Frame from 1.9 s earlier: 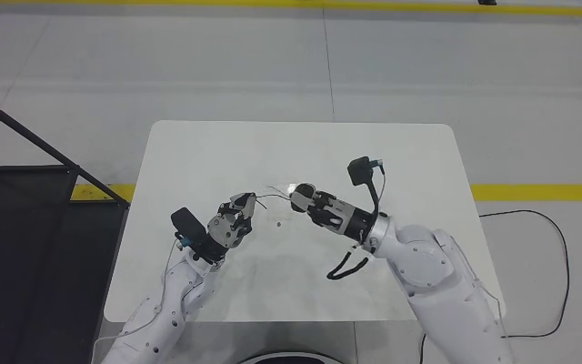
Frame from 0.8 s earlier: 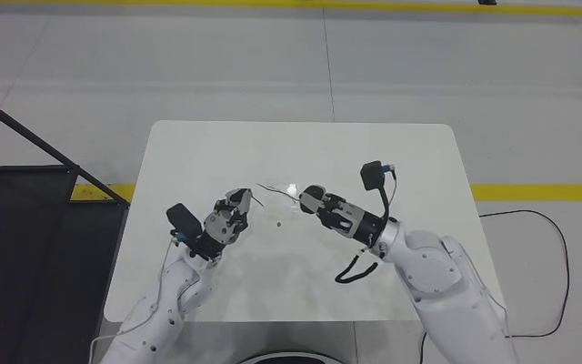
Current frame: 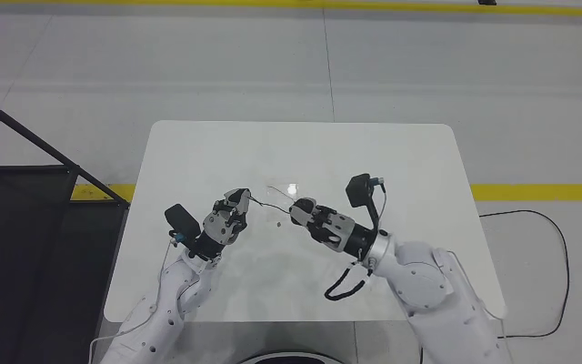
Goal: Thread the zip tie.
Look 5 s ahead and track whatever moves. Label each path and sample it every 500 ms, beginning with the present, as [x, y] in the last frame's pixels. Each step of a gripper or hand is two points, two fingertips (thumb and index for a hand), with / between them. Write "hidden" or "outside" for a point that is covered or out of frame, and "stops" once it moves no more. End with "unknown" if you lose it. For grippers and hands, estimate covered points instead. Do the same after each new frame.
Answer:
right robot hand: [290, 212]/[291, 208] [286, 209]/[286, 206] [283, 207]/[285, 203] stops

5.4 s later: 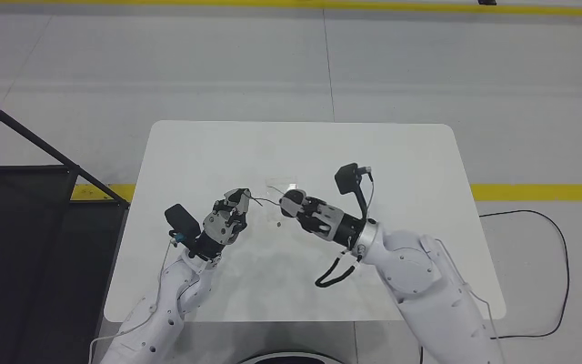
long black zip tie: [265, 199] [264, 194] [262, 194] [261, 199] [259, 203] [260, 206] [275, 205] [287, 205] [288, 209] [287, 212] [280, 211]
robot's right gripper: [280, 199]/[281, 199] [279, 196]/[279, 196] [271, 201]/[271, 200] [268, 208]/[268, 208] [266, 211]/[267, 211] [267, 208]/[267, 208] [285, 210]/[285, 210] [306, 207]/[306, 207] [305, 207]/[306, 207] [305, 218]/[306, 218] [298, 219]/[298, 219]

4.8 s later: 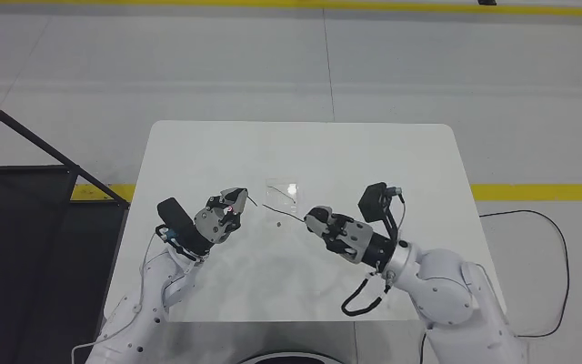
long black zip tie: [285, 213] [273, 207] [267, 200] [266, 196] [265, 195] [263, 195] [261, 189] [260, 183] [257, 192] [268, 187] [275, 188]
robot's right gripper: [305, 217]/[305, 216] [291, 207]/[291, 207] [284, 202]/[284, 202] [284, 197]/[284, 197] [281, 197]/[281, 197] [278, 193]/[278, 193] [275, 186]/[276, 186] [275, 184]/[275, 184] [269, 193]/[270, 192] [289, 193]/[290, 192] [295, 194]/[295, 193]

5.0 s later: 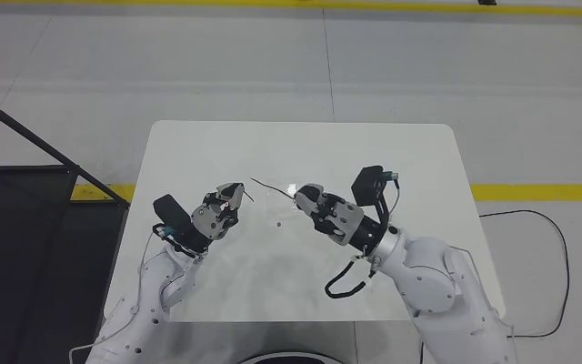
short black zip tie: [247, 195] [248, 192] [251, 193] [252, 193] [252, 192] [253, 192] [257, 193] [262, 195] stops
robot's left gripper: [242, 182]/[242, 183] [243, 180]/[244, 180] [249, 181]/[249, 181] [247, 180]/[248, 181] [249, 180]/[250, 180] [249, 179]/[250, 180] [254, 179]/[254, 180] [258, 181]/[259, 182] stops

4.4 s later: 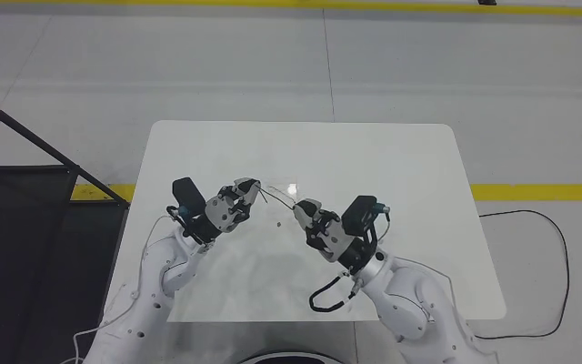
long black zip tie: [277, 198] [275, 197] [273, 196] [272, 195] [270, 193] [269, 191] [267, 191] [266, 192] [266, 193] [267, 195] [270, 196]
robot's right gripper: [294, 205]/[294, 205] [292, 202]/[293, 202] [290, 200]/[290, 200] [287, 199]/[288, 198] [283, 197]/[284, 197] [281, 197]/[281, 197] [277, 199]/[277, 199] [276, 200]/[276, 200] [277, 199]/[277, 199] [277, 196]/[277, 196] [279, 193]/[279, 193]

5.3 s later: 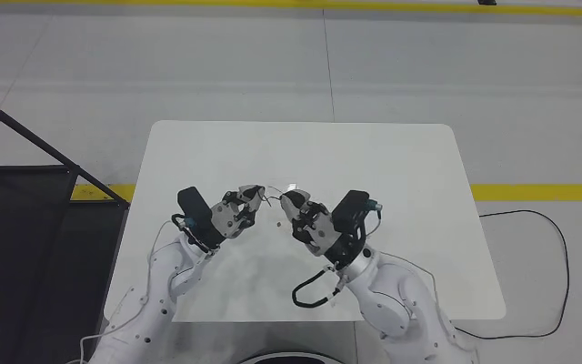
long black zip tie: [272, 197] [274, 192] [275, 186] [275, 182] [271, 181] stops
short black zip tie: [266, 198] [265, 197] [264, 196] [263, 193] [261, 189] [258, 188] [257, 187] [257, 187] [258, 188] [260, 189] [257, 185]
robot's left gripper: [264, 186]/[264, 186] [265, 188]/[265, 188] [265, 187]/[265, 187] [260, 179]/[260, 179] [257, 176]/[257, 176] [251, 174]/[251, 174] stops
robot's right gripper: [281, 195]/[282, 195] [292, 189]/[293, 188] [290, 188]/[290, 188] [293, 187]/[293, 187] [289, 190]/[289, 190] stops

